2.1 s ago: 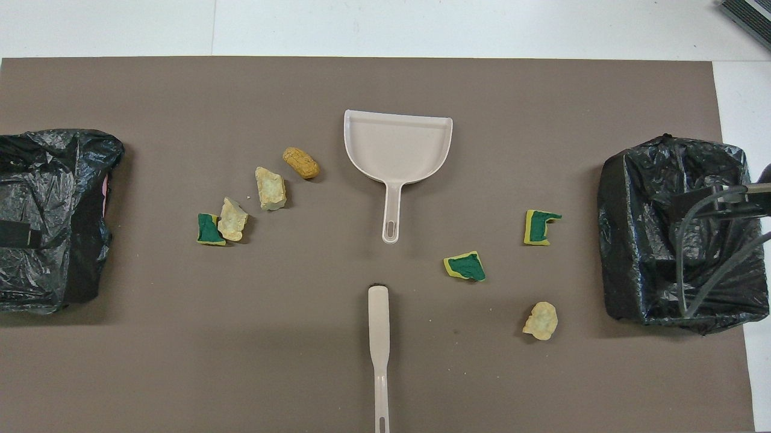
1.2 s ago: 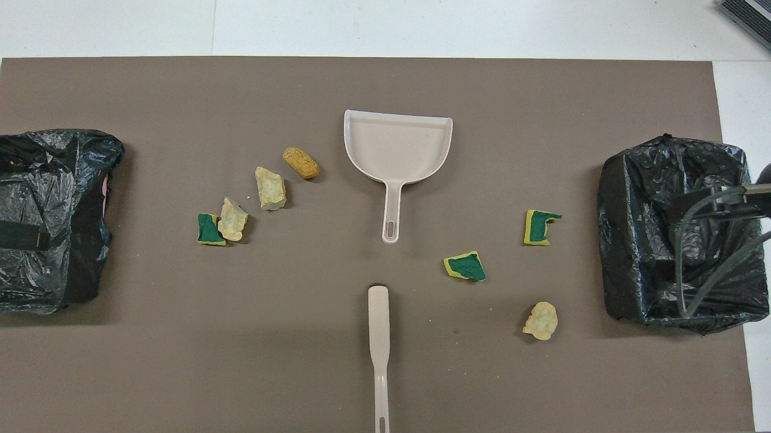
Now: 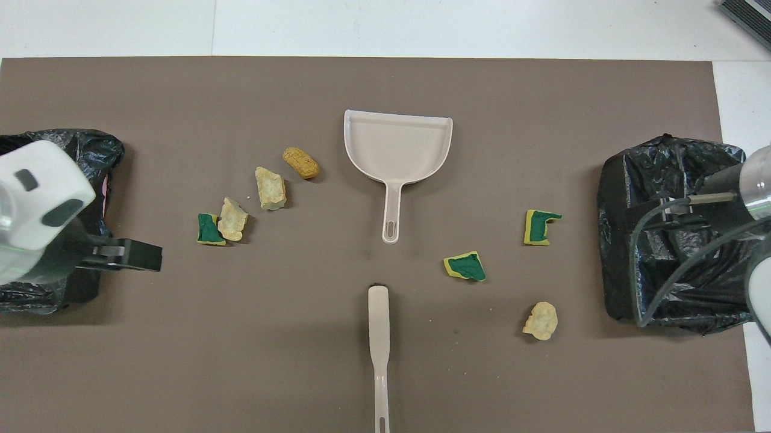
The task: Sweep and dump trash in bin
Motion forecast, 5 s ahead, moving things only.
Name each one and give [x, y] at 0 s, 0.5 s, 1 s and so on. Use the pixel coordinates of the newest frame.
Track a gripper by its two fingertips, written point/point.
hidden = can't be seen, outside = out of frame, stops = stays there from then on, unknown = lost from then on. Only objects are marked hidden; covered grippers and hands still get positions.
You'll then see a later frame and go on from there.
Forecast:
beige dustpan: [396, 165] [396, 165] [396, 165] [396, 165] [396, 165] [396, 165] [396, 165] [402, 157] [410, 142] [406, 151] [406, 171]
beige hand brush: [379, 358] [379, 358] [379, 358] [379, 358] [379, 358] [379, 358] [359, 362] [299, 339] [174, 290] [161, 273] [201, 258]
green-yellow sponge piece: [210, 230] [210, 230] [210, 230] [210, 230] [210, 230] [210, 230] [210, 230] [210, 230] [210, 230] [210, 230] [225, 226]
robot's left gripper: [218, 276]/[154, 275] [329, 332]/[271, 333] [393, 375]/[343, 377] [404, 382]/[357, 384] [404, 384]/[365, 387] [384, 387]/[371, 388] [353, 394]/[340, 396] [268, 357]/[254, 361] [175, 302]/[161, 308] [186, 287]/[174, 292] [244, 268]/[232, 271]
robot's right gripper: [674, 218]/[612, 220] [595, 195]/[541, 192] [508, 179]/[458, 172] [453, 173]/[406, 166] [418, 188]/[375, 186] [411, 200]/[379, 200] [403, 209]/[388, 209] [427, 194]/[411, 194] [452, 190]/[438, 197] [460, 193]/[451, 205] [474, 194]/[468, 208]

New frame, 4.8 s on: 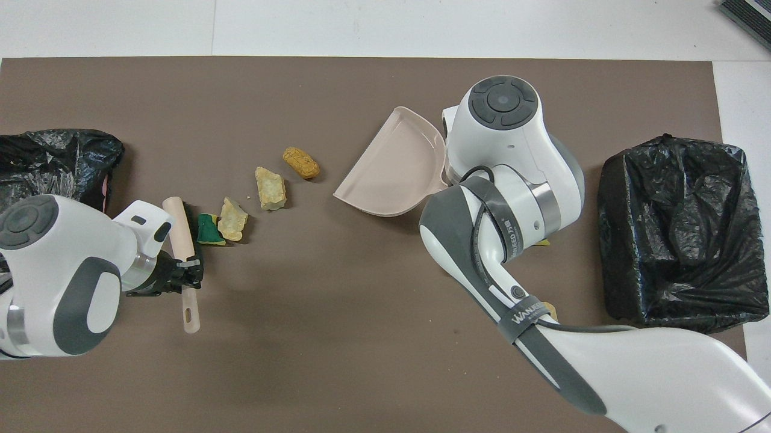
beige dustpan: [405, 167] [410, 179] [404, 183] [401, 185] [401, 185] [397, 186] [387, 188] stops
beige hand brush: [184, 263] [237, 247] [242, 226] [237, 206] [285, 219] [326, 227] [332, 220] [288, 187] [276, 161] [302, 181] [320, 204]
brown oval nugget: [301, 162] [301, 162] [304, 156] [306, 153] [313, 147] [321, 142] [322, 142] [322, 142] [322, 142] [351, 155] [365, 161]
pale angular food chunk: [271, 188] [284, 183] [298, 178] [306, 176] [320, 171] [356, 167] [381, 172] [381, 172] [381, 172] [383, 173] [387, 174]
pale lumpy food chunk: [233, 219] [277, 209] [298, 206] [311, 203] [333, 193] [372, 189] [394, 198] stops
green-yellow sponge piece: [210, 230] [258, 218] [272, 212] [279, 208] [309, 210] [348, 212] [369, 221] stops
robot's left gripper: [226, 274]/[214, 278] [278, 262]/[266, 264] [248, 236]/[235, 236] [241, 231]/[229, 232] [299, 240]/[287, 242] [357, 259]/[345, 259] [317, 233]/[304, 232] [273, 191]/[261, 188] [279, 184]/[269, 179] [305, 215]/[295, 209] [301, 229]/[289, 224]
robot's right gripper: [473, 194]/[467, 208] [465, 196]/[461, 211] [460, 199]/[456, 213] [460, 199]/[456, 213] [459, 199]/[455, 213] [448, 204]/[443, 218] stops

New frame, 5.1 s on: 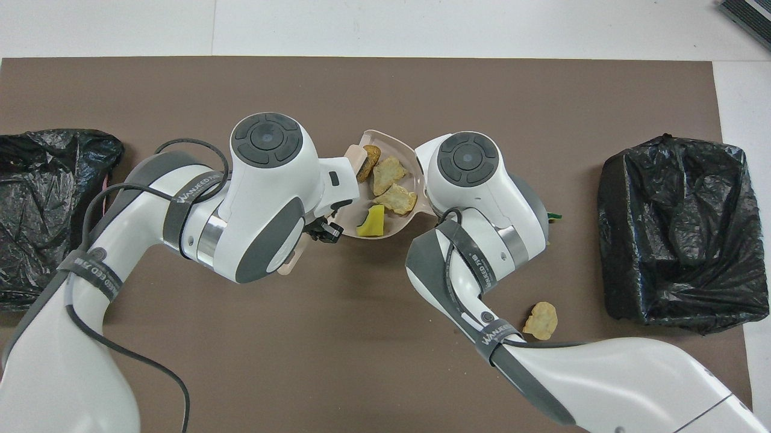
beige dustpan: [389, 188] [408, 177] [456, 159] [515, 155] [621, 160] [698, 194] [731, 233] [742, 235] [756, 236] [761, 222] [711, 210]
beige hand brush: [323, 209] [281, 233] [310, 303] [334, 317] [347, 327] [351, 329] stops
brown oval nugget: [366, 161] [381, 152] [421, 136] [473, 134] [572, 137] [643, 171] [668, 211] [646, 216] [650, 216] [651, 216] hidden
pale angular food chunk: [388, 174] [405, 164] [447, 146] [500, 142] [600, 143] [673, 174] [705, 210] [695, 207] [685, 207] [683, 207] hidden
pale lumpy food chunk: [396, 198] [415, 188] [463, 170] [519, 165] [620, 169] [697, 199] [739, 233] [738, 234] [701, 237] stops
green-yellow sponge piece: [372, 221] [391, 212] [442, 197] [499, 193] [605, 200] [685, 232] [721, 266] [718, 270] [685, 285] [677, 289] [677, 289]
robot's left gripper: [280, 232]/[266, 228] [286, 287]/[270, 288] [333, 333]/[319, 334] [350, 348]/[337, 348] [357, 346]/[341, 347] [361, 321]/[315, 330] [284, 267]/[235, 274] [184, 249]/[133, 248] [120, 234]/[58, 232] [64, 231]/outside [61, 238]/outside
robot's right gripper: [453, 203]/[448, 217] [477, 182]/[472, 197] [545, 163]/[543, 178] [629, 154]/[627, 170] [724, 160]/[724, 177] outside outside outside outside outside outside

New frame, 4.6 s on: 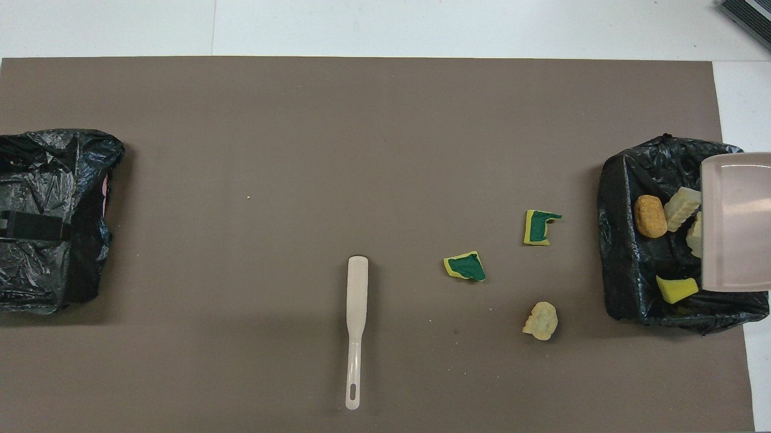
beige dustpan: [759, 221] [694, 206] [621, 183] [554, 165] [476, 160] [386, 154] [377, 157] stops
robot's right gripper: outside outside [673, 212]/[660, 228] [568, 226]/[550, 233] [437, 215]/[421, 216] [383, 200]/[368, 199] [384, 201]/[360, 199] [416, 225]/[365, 223] [394, 305]/[344, 305] [387, 351]/[340, 347] [385, 360]/[347, 356]

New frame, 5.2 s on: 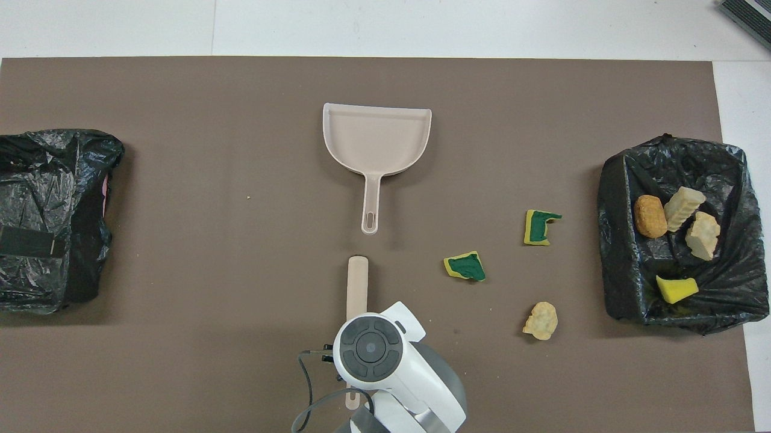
beige dustpan: [376, 158] [376, 158] [376, 158] [376, 158] [376, 158] [376, 158] [376, 158] [376, 158] [371, 158] [364, 157] [307, 146]
beige hand brush: [355, 331] [355, 331] [364, 332] [415, 323] [493, 323] [528, 333] hidden [540, 363] [508, 330] [488, 308] [531, 264]
green-yellow sponge piece: [465, 266] [465, 266] [465, 266] hidden [465, 266] [465, 266] [465, 266] [465, 266] [455, 261] [447, 256] [437, 254]
round bread piece: [541, 320] [541, 320] [541, 320] [541, 320] hidden hidden [541, 320] [536, 317] [497, 285] [473, 265] [464, 263]
robot's left gripper: [55, 248]/outside [55, 248]/outside [55, 248]/outside [110, 247]/[38, 241] [270, 183]/[213, 189] [367, 182]/[319, 187] [388, 199]/[343, 201] [387, 207]/[351, 207] [367, 208]/[351, 207] [315, 204]/[300, 196] [207, 214]/[199, 199]
robot's right gripper: [380, 362]/[348, 358] [368, 363]/[355, 361] [367, 366]/[354, 364] [425, 359]/[410, 355] [503, 346]/[489, 339] [539, 386]/[525, 378] [545, 408]/[532, 400] [516, 374]/[503, 367] [481, 338]/[468, 333] [501, 310]/[487, 307] [579, 283]/[564, 284]

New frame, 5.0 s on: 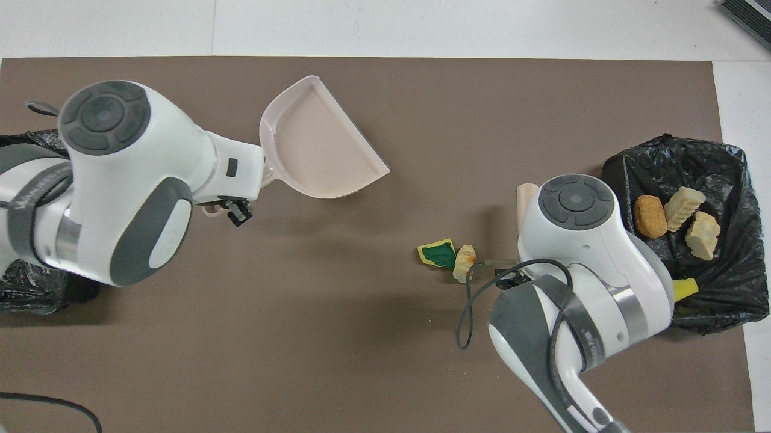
beige dustpan: [307, 144] [287, 199] [281, 245] [283, 264] [284, 267] [284, 267] [284, 267] [284, 267] [286, 270] stops
beige hand brush: [530, 265] [577, 255] [575, 264] [523, 277] [488, 281] [401, 292] [352, 300] [371, 304] hidden [442, 342] [373, 342]
green-yellow sponge piece: [437, 254] [437, 254] [437, 254] [437, 254] [429, 264] [375, 292] hidden [360, 315] [360, 315] [360, 317] [342, 314]
notched green-yellow sponge piece: hidden [540, 227] [530, 230] [493, 239] [466, 245] [380, 267] [313, 274] [301, 274] stops
round bread piece: [464, 263] [464, 263] [464, 263] [464, 263] [457, 268] hidden [426, 296] hidden [426, 296] [424, 296] [368, 296]
robot's left gripper: [208, 213]/[200, 198] [195, 269]/[192, 252] [207, 288]/[204, 272] [210, 293]/[208, 277] stops
robot's right gripper: [577, 283]/[562, 284] [605, 283]/[591, 285] [566, 295]/[553, 296] [508, 307]/[495, 307] [458, 315]/[445, 314] [385, 326]/[372, 324] [351, 339]/[338, 336] [425, 344]/[411, 340] [461, 368]/[448, 365] [421, 378]/[408, 376] [355, 376]/[343, 372]

